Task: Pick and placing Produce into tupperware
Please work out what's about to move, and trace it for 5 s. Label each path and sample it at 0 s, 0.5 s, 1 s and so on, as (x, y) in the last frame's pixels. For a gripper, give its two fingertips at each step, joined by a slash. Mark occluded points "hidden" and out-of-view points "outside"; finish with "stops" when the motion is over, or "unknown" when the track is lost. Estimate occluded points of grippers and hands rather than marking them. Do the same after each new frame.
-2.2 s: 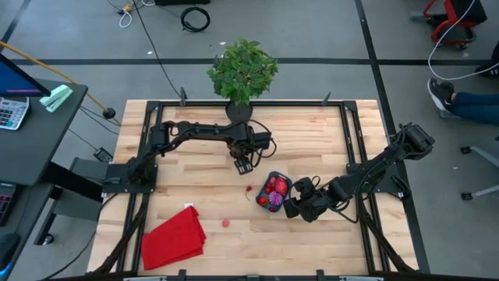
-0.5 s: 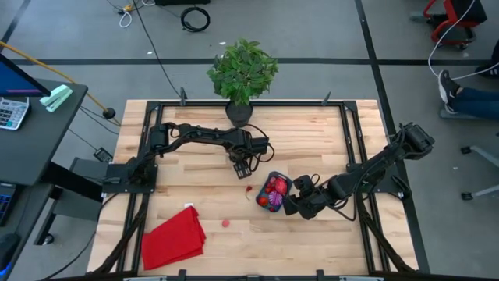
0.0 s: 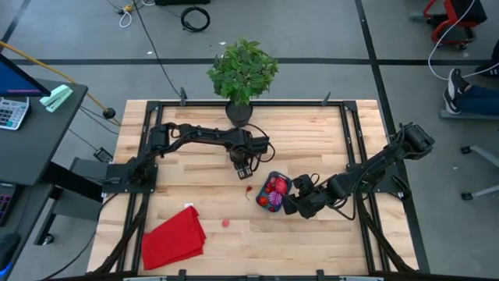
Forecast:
robot's left gripper: (239, 163)/(240, 167) (261, 179)/(262, 183) (271, 201)/(271, 206) (266, 187)/(266, 197) (229, 167)/(231, 176) (229, 146)/(231, 155) (208, 110)/(213, 118) (180, 82)/(187, 89) (175, 79)/(182, 85) stops
robot's right gripper: (286, 202)/(292, 200) (286, 202)/(292, 200) (287, 203)/(293, 200) (287, 204)/(294, 201) (282, 237)/(285, 233) (248, 203)/(250, 195) (236, 211)/(236, 202) (233, 230)/(231, 221) (218, 227)/(217, 218) (217, 229)/(216, 220) (219, 222)/(218, 213)

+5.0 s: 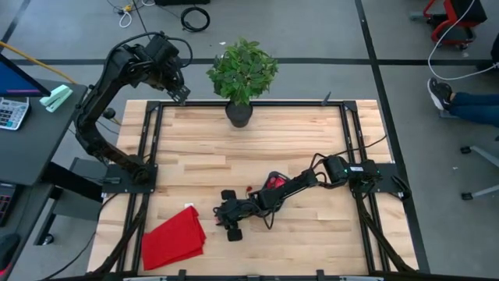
pink raspberry: (218, 221) (219, 219) hidden hidden hidden hidden hidden (264, 194) stops
robot's left gripper: (173, 82)/(180, 88) (173, 82)/(181, 88) (173, 81)/(181, 88) (173, 82)/(181, 88) (173, 82)/(181, 88) (172, 83)/(181, 88) (196, 113)/(202, 117) (212, 169)/(217, 174) (219, 187)/(223, 193) (240, 186)/(242, 192) (240, 189)/(243, 195)
robot's right gripper: (219, 222)/(218, 213) (218, 219)/(218, 213) (233, 205)/(234, 200) (266, 195)/(269, 190) (266, 195)/(269, 190) (265, 198)/(270, 189) (268, 192)/(273, 183) (268, 177)/(274, 168) stops

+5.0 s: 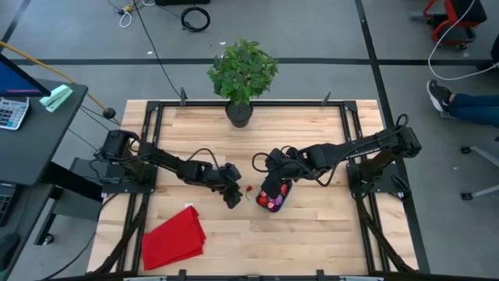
red cherry with stem: (249, 190) (249, 190) (249, 189) (248, 188) (251, 187) (259, 186) (269, 188) stops
robot's left gripper: (240, 189)/(243, 195) (245, 183)/(249, 192) (247, 182)/(251, 192) (246, 181)/(250, 191) (247, 183)/(248, 187) (254, 180)/(255, 182) (274, 195)/(274, 198) (272, 186)/(273, 194) (259, 177)/(261, 184) (195, 154)/(194, 158) (143, 140)/(138, 146)
robot's right gripper: (266, 178)/(272, 170) (265, 178)/(271, 170) (265, 178)/(271, 170) (264, 178)/(271, 170) (265, 178)/(271, 170) (276, 182)/(283, 174) (290, 185)/(297, 178) (291, 192)/(298, 184) (296, 198)/(301, 189) (320, 156)/(324, 147) (350, 134)/(351, 123)

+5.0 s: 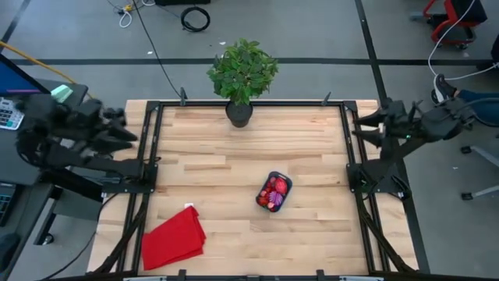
robot's left gripper: (143, 140)/(138, 146) (118, 138)/(112, 145) (163, 160)/(157, 168) (156, 158)/(150, 166) stops
robot's right gripper: (350, 134)/(351, 123) (343, 139)/(342, 129) (321, 154)/(321, 146) (317, 148)/(317, 140) (313, 150)/(313, 141) (310, 149)/(311, 141) (314, 156)/(313, 146) (316, 157)/(314, 147) (317, 155)/(315, 147) (319, 158)/(316, 148) (327, 159)/(324, 149)

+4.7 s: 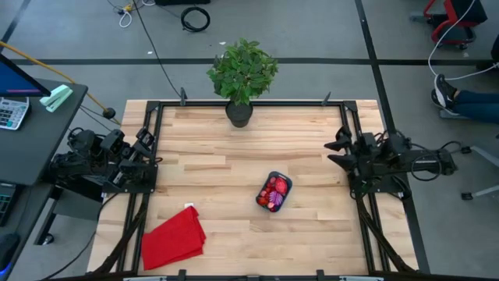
robot's left gripper: (156, 158)/(150, 167) (156, 158)/(150, 167) (156, 158)/(150, 166) (156, 158)/(150, 167) (156, 158)/(150, 166) (170, 163)/(166, 172) (178, 164)/(174, 174) (186, 168)/(182, 177) (189, 170)/(185, 179) stops
robot's right gripper: (326, 156)/(323, 146) (324, 161)/(321, 151) (318, 165)/(316, 155) stops

